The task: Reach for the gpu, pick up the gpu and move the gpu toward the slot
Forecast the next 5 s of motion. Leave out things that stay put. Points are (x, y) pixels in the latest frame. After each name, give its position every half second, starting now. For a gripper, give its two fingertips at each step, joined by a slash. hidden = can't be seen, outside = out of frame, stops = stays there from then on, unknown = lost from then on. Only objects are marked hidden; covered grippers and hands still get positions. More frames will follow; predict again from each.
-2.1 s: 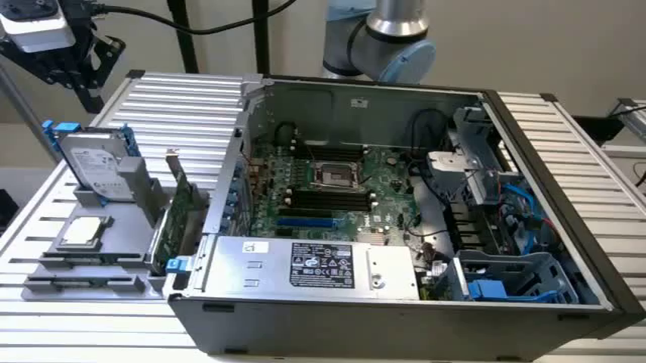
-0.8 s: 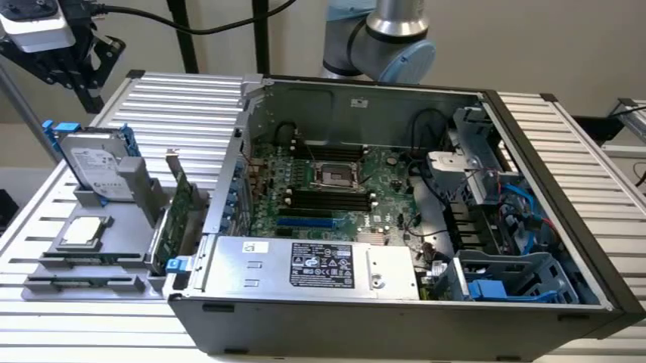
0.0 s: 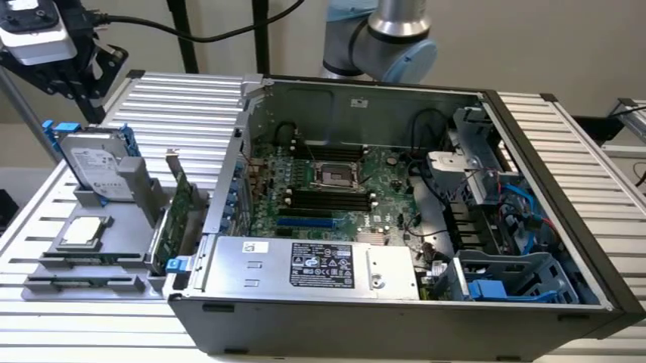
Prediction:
black two-finger gripper: (94, 122)/(101, 121) (100, 131)/(107, 130) (107, 140)/(114, 139) (114, 149)/(121, 148) (122, 159)/(129, 158) (133, 167)/(140, 166) (136, 169)/(143, 168) (136, 169)/(143, 168) (135, 169)/(144, 168) (128, 169)/(149, 168) (123, 169)/(154, 168)

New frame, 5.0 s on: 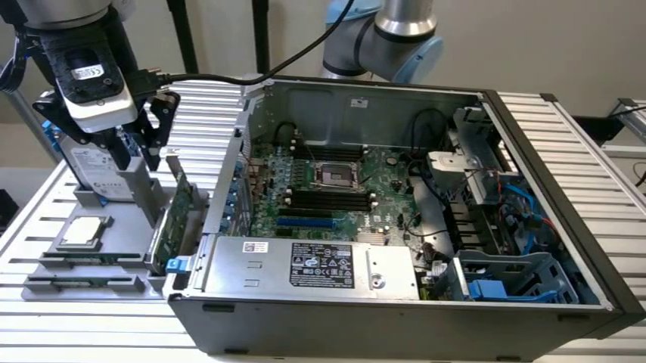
black two-finger gripper: (123, 169)/(154, 168) (126, 173)/(156, 172) (127, 178)/(157, 177) (129, 184)/(158, 183) (132, 189)/(160, 187) (134, 194)/(163, 192) (136, 199)/(165, 197) (139, 204)/(167, 202) (142, 210)/(169, 208) (144, 214)/(172, 212) (146, 218)/(173, 216)

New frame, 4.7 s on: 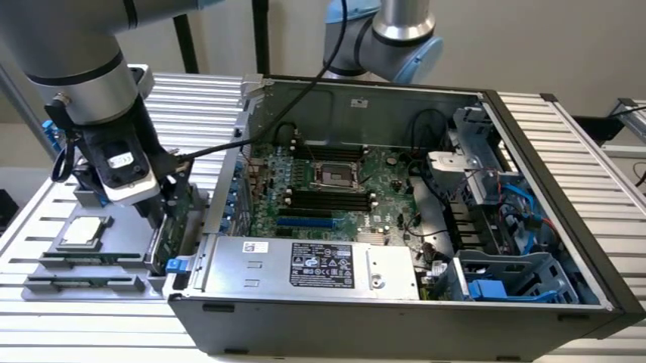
black two-finger gripper: (145, 216)/(173, 214) (147, 219)/(174, 217) (149, 221)/(175, 219) (150, 223)/(175, 221) (150, 224)/(176, 222) (151, 225)/(176, 223) (151, 226)/(177, 224) (152, 226)/(176, 224) (154, 226)/(174, 224) stops

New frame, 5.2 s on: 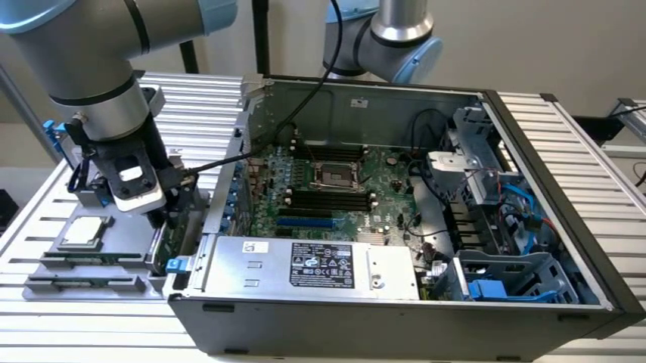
green graphics card: (171, 221) (171, 221) (171, 221) (171, 221) (171, 221) (169, 217) (167, 214) (163, 207) (159, 201) (155, 190) (154, 180)
black two-finger gripper: (158, 227)/(172, 225) (158, 227)/(172, 225) (158, 227)/(172, 225) (158, 227)/(172, 225) (158, 227)/(172, 225) (156, 223)/(170, 221) (153, 218)/(168, 216) (150, 209)/(164, 207) (146, 200)/(161, 198) (142, 187)/(157, 185) (140, 175)/(156, 173)

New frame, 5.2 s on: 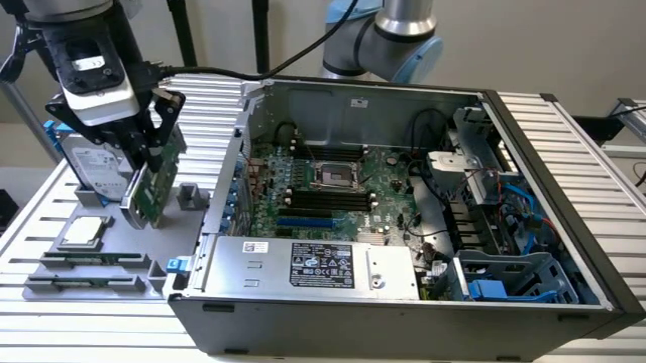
green graphics card: (153, 175) (159, 163) (167, 150) (182, 140) (199, 137) (218, 138) (237, 139) (257, 142) (279, 142) (301, 143) (321, 144)
black two-finger gripper: (139, 170)/(155, 168) (145, 155)/(161, 154) (154, 141)/(171, 140) (169, 129)/(187, 128) (188, 124)/(206, 123) (209, 123)/(227, 123) (230, 123)/(248, 123) (250, 124)/(268, 124) (272, 126)/(289, 126) (294, 128)/(310, 128) (314, 130)/(330, 130)

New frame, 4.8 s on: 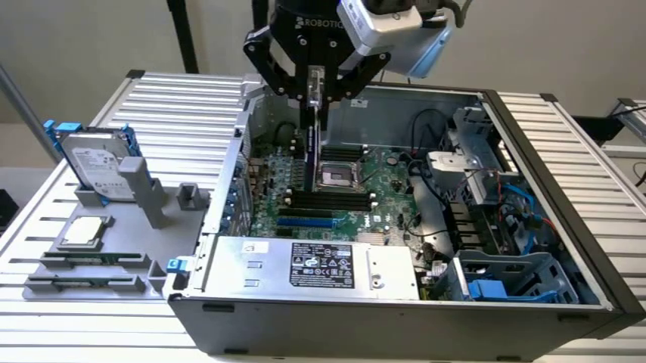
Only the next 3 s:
green graphics card: (314, 144) (331, 144) (342, 144) (343, 142) stops
black two-finger gripper: (307, 129)/(323, 129) (325, 132)/(341, 132) (336, 133)/(352, 133) (337, 132)/(353, 132) stops

